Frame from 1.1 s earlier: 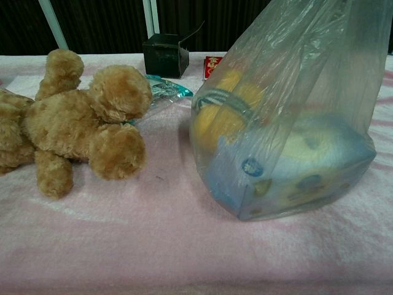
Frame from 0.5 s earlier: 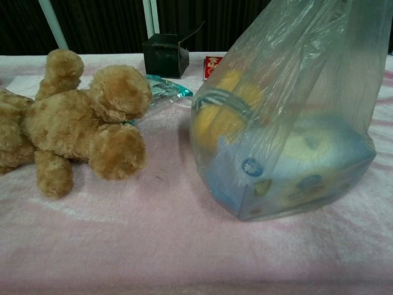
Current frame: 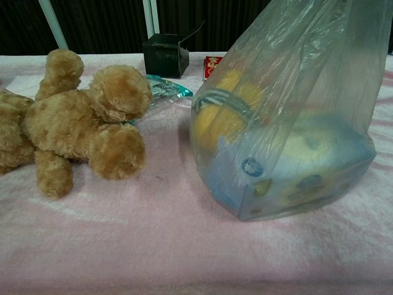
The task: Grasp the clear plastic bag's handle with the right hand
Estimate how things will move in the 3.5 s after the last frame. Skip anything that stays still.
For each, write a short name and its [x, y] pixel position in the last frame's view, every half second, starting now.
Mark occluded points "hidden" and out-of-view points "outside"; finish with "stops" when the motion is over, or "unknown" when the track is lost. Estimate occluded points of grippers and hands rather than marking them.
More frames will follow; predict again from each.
clear plastic bag with groceries: [294, 112] [294, 112] [293, 112] [291, 114] [289, 114] [290, 110] [291, 82] [295, 43]

